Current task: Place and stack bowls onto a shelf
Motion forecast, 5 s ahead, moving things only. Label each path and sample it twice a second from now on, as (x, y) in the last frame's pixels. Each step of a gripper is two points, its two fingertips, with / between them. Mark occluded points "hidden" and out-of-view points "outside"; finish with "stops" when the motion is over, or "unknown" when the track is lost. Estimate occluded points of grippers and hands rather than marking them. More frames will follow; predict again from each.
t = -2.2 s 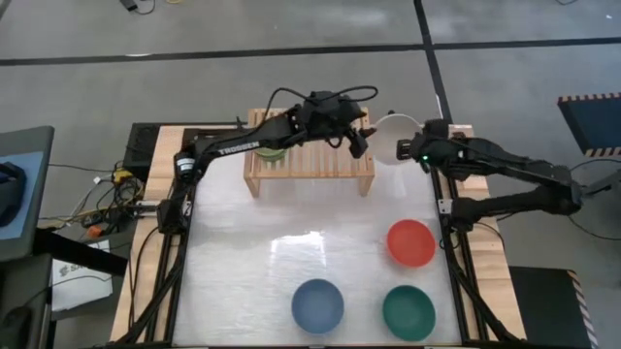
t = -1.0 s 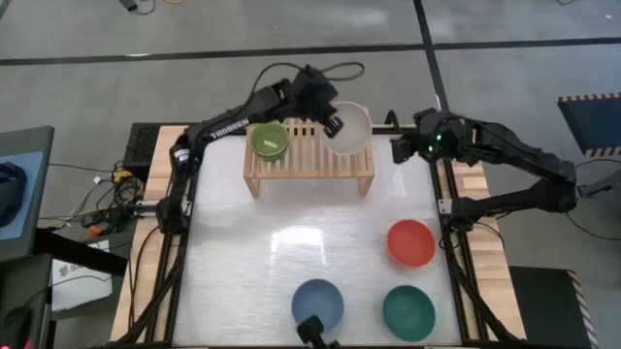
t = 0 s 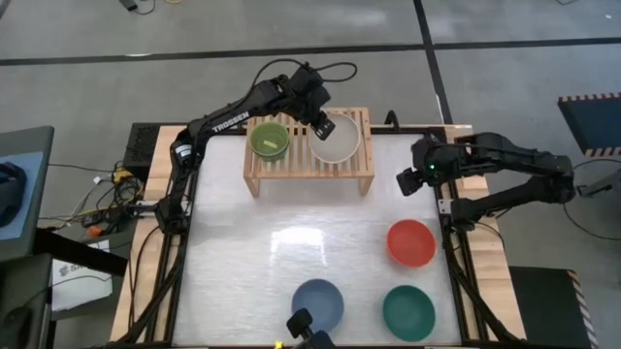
red bowl: (410, 243) (410, 243) (410, 243) (410, 243) (391, 224) (372, 205) (355, 190) (349, 187) (342, 159) (339, 124) (335, 131)
robot's left gripper: (327, 121)/(328, 122) (322, 104)/(330, 113) (322, 98)/(330, 109) (322, 108)/(329, 120) (314, 122)/(320, 133) (334, 144)/(337, 155) (341, 156)/(344, 168) (341, 164)/(342, 170) (338, 142)/(338, 142) (321, 98)/(321, 98) (324, 109)/(325, 111)
robot's right gripper: (400, 182)/(412, 176) (403, 199)/(416, 193) (411, 223)/(421, 216) (414, 227)/(419, 220) (406, 222)/(406, 222) (387, 190)/(388, 190) (372, 173)/(373, 172) (369, 169)/(370, 168) (369, 165)/(379, 154) (379, 157)/(392, 146) (387, 175)/(400, 165)

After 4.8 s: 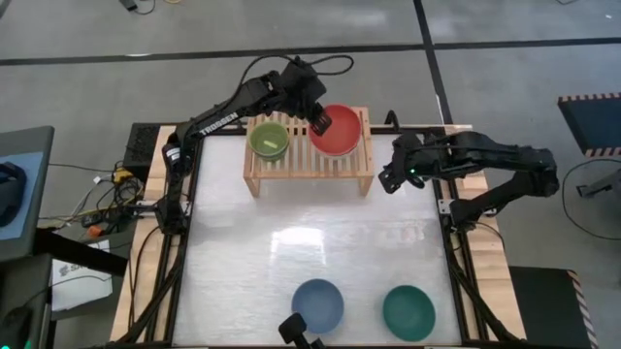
dark green bowl: (408, 313) (408, 313) (408, 313) (403, 313) (390, 292) (365, 246) (355, 229) (350, 192) (338, 143) (334, 127) (335, 130)
robot's left gripper: (324, 110)/(324, 110) (321, 104)/(327, 111) (325, 133)/(331, 146) (334, 172)/(338, 188) (351, 209)/(353, 225) (357, 211)/(360, 225) (353, 205)/(354, 208) (353, 177)/(353, 178) (330, 107)/(330, 107) (325, 106)/(327, 109) (314, 96)/(323, 103)
robot's right gripper: (385, 168)/(398, 158) (389, 210)/(399, 198) (403, 281)/(404, 265) (402, 295)/(404, 281) (401, 275)/(401, 275) (381, 221)/(382, 220) (378, 210)/(379, 209) (378, 202)/(390, 190) (381, 190)/(394, 179) (371, 196)/(384, 185) (348, 226)/(358, 216)

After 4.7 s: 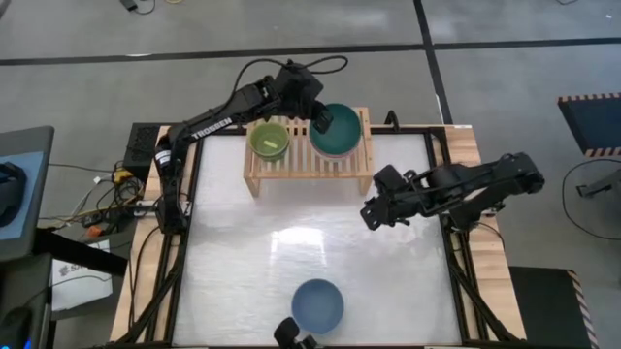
blue bowl: (317, 305) (317, 305) (318, 305) (319, 305) (320, 304) (329, 276) (337, 254) (339, 241) (340, 211) (340, 168) (337, 123)
robot's left gripper: (324, 104)/(329, 109) (315, 97)/(324, 104) (308, 94)/(316, 103) (297, 145)/(301, 160) (286, 175)/(288, 190) (309, 216)/(310, 230) (325, 227)/(325, 240) (326, 219)/(326, 220) (331, 194)/(331, 194) (327, 115)/(327, 115) (321, 104)/(321, 104)
robot's right gripper: (366, 203)/(378, 193) (348, 231)/(359, 221) (341, 249)/(351, 237) (327, 287)/(333, 273) (328, 290)/(331, 283) (341, 259)/(342, 258) (349, 235)/(349, 234) (354, 224)/(354, 223) (358, 213)/(363, 207) (383, 186)/(394, 175) (384, 180)/(396, 169)

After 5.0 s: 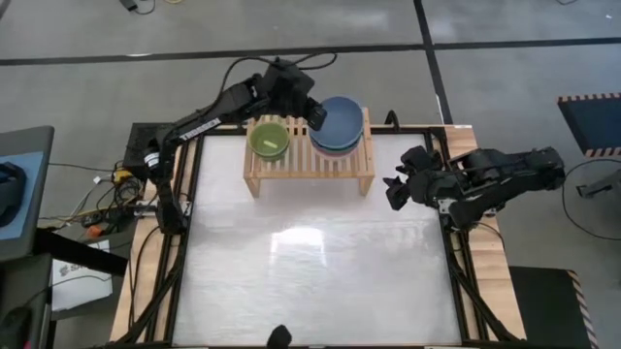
robot's left gripper: (321, 104)/(321, 104) (310, 100)/(317, 107) (299, 128)/(303, 136) (259, 188)/(259, 188) (251, 196)/(251, 196) (241, 198)/(241, 198) (240, 206)/(240, 206) (244, 208)/(244, 208) stops
robot's right gripper: (384, 180)/(396, 169) (384, 172)/(393, 160) (400, 177)/(400, 177) (404, 188)/(404, 188) (405, 195)/(405, 195) (405, 204)/(405, 204) (401, 206)/(400, 206) (391, 205)/(391, 205) (390, 209)/(389, 208) stops

